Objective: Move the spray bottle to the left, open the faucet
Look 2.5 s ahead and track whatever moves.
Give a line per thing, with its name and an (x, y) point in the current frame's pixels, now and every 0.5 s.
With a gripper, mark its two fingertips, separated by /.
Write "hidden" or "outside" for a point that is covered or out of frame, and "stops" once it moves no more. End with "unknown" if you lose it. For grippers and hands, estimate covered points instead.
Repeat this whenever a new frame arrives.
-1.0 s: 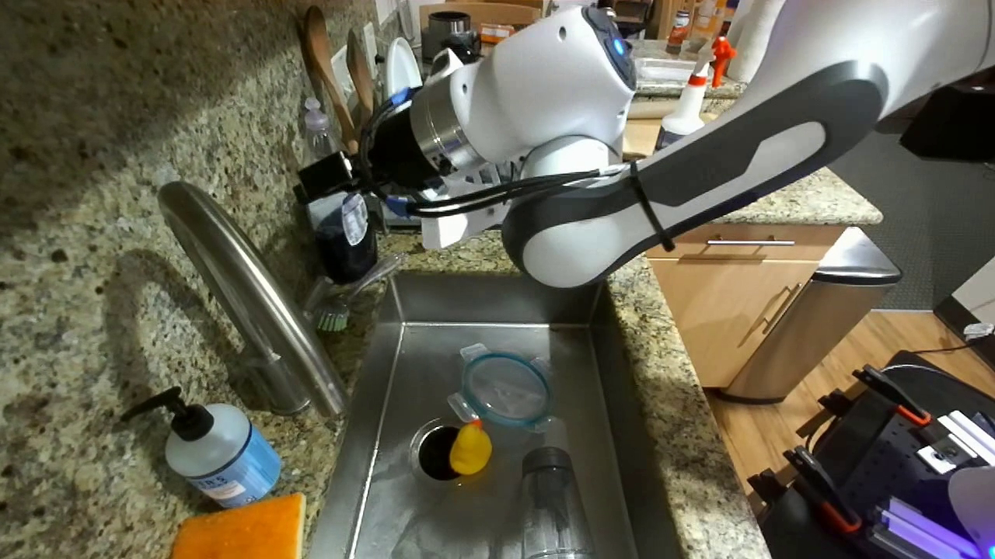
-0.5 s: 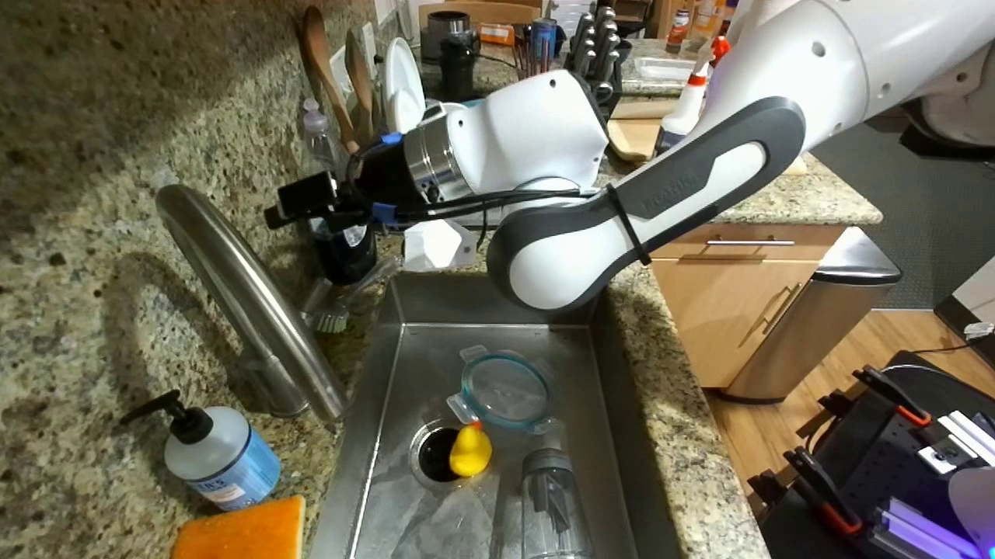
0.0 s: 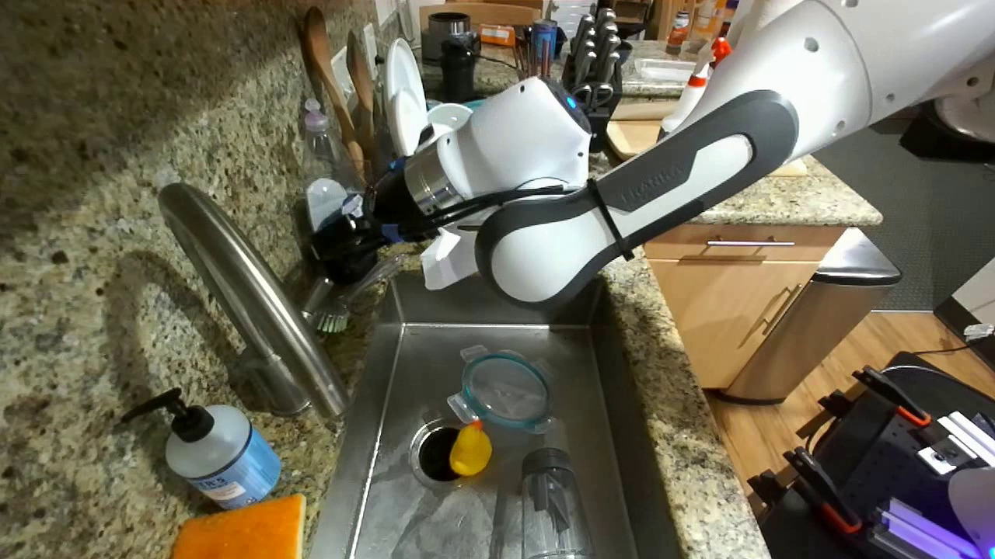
gripper: (361, 247)/(313, 259) (381, 254)/(338, 279) (352, 270)/(300, 284) (356, 274)/(308, 293) (343, 285)/(322, 304) (308, 279)/(303, 284)

